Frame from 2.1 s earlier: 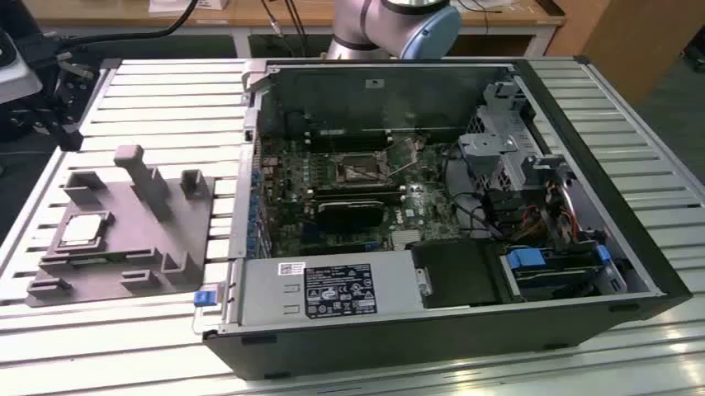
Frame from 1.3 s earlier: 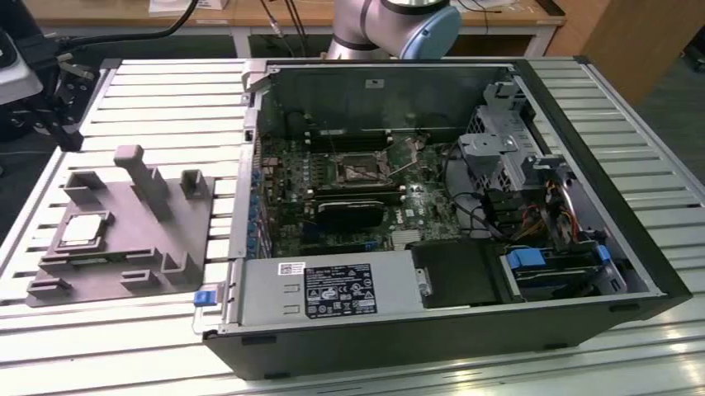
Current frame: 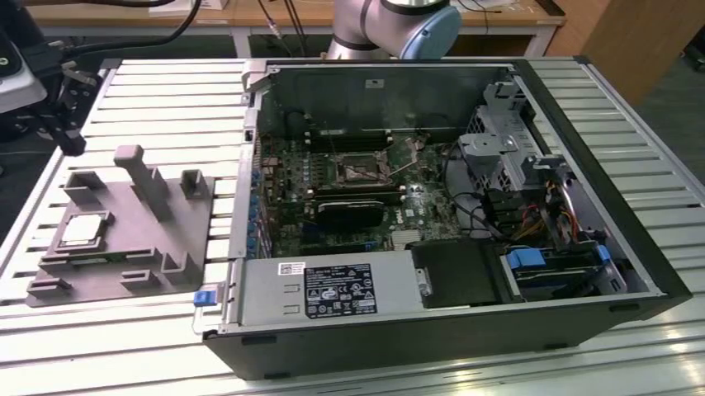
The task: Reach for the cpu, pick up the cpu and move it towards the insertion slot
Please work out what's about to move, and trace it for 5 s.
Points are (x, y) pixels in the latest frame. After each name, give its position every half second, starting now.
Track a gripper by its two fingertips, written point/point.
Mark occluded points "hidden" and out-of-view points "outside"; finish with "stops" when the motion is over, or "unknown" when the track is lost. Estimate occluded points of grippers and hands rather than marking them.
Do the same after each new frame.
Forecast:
gripper: (88, 150)/(87, 151) (89, 152)/(88, 152) (90, 154)/(89, 154) (90, 156)/(90, 157) (92, 158)/(91, 158) (93, 160)/(92, 160) (95, 163)/(94, 163) (95, 166)/(94, 166) (91, 169)/(91, 169) (90, 173)/(89, 173) (88, 176)/(88, 177)

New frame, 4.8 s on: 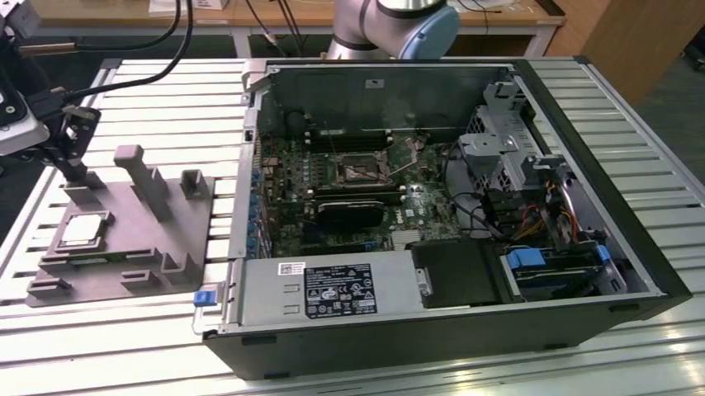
gripper: (89, 175)/(88, 175) (88, 178)/(87, 178) (85, 181)/(85, 181) (84, 183)/(83, 183) (81, 186)/(81, 186) (78, 189)/(77, 189) (77, 194)/(77, 194) (77, 198)/(77, 198) (81, 205)/(81, 205) (84, 209)/(83, 209) (85, 213)/(84, 213)

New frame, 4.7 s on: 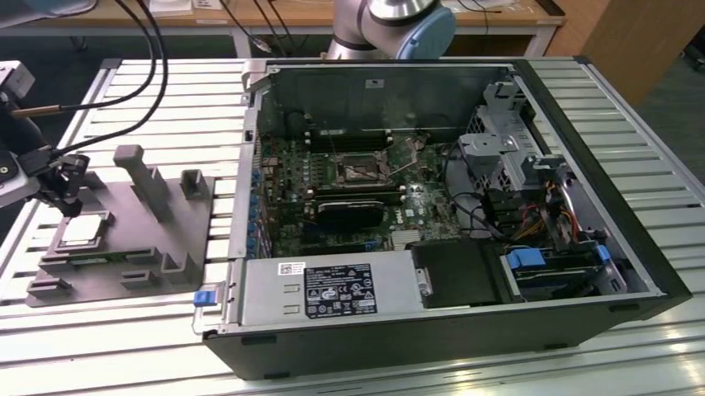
gripper: (84, 210)/(84, 210) (84, 214)/(84, 214) (83, 217)/(83, 217) (84, 220)/(84, 220) (85, 223)/(85, 223) (85, 227)/(85, 227) (86, 227)/(85, 227) (86, 227)/(85, 228) (94, 227)/(77, 228) (100, 225)/(70, 229) (105, 224)/(63, 228)

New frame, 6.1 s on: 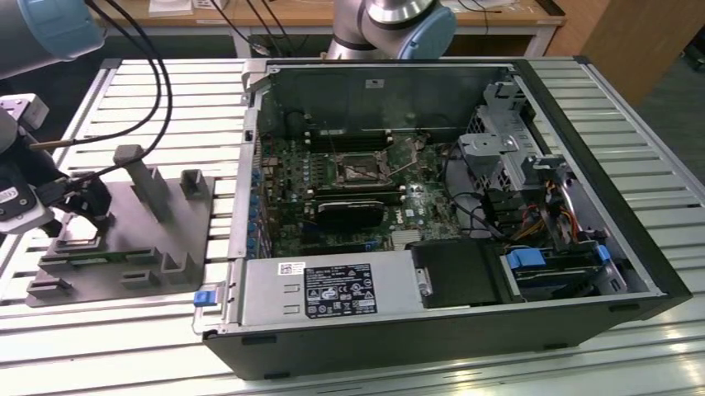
silver square CPU: (83, 229) (83, 229) (83, 229) (83, 229) (83, 229) (83, 229) (81, 228) (79, 227) (77, 225) (75, 223) (71, 220)

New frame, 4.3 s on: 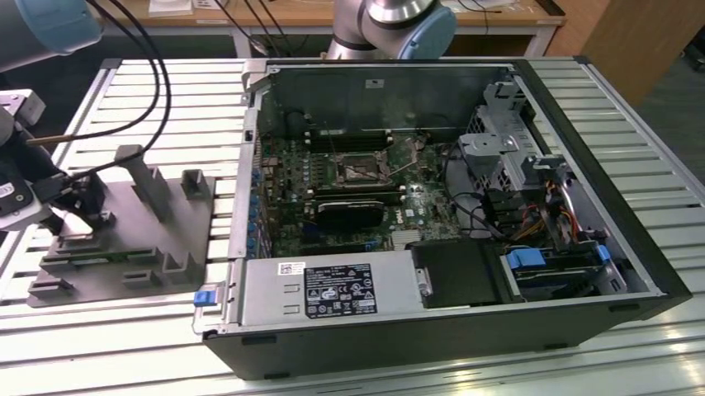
silver square CPU: (76, 224) (73, 221) (69, 218) (66, 215) (63, 212) (60, 209) (57, 206) (54, 202) (50, 199) (46, 195) (42, 191)
gripper: (105, 226)/(72, 229) (102, 222)/(69, 226) (99, 219)/(65, 222) (97, 216)/(63, 220) (95, 214)/(60, 217) (92, 211)/(57, 214) (90, 208)/(55, 212) (87, 205)/(51, 209) (84, 201)/(47, 205) (80, 197)/(43, 201) (77, 193)/(39, 197)

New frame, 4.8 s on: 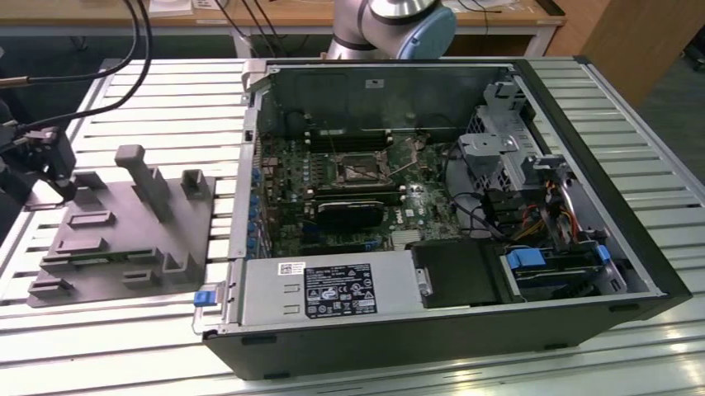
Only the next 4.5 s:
silver square CPU: (44, 192) (39, 188) (33, 184) (29, 179) (24, 173) (20, 168) (14, 163) (10, 157) (5, 152) (1, 147)
gripper: (78, 195)/(41, 198) (74, 190)/(36, 194) (70, 186)/(32, 189) (66, 181)/(27, 184) (61, 175)/(21, 179) (56, 170)/(16, 174) (52, 165)/(11, 169) (48, 160)/(6, 164) (43, 155)/(1, 159) (38, 149)/outside

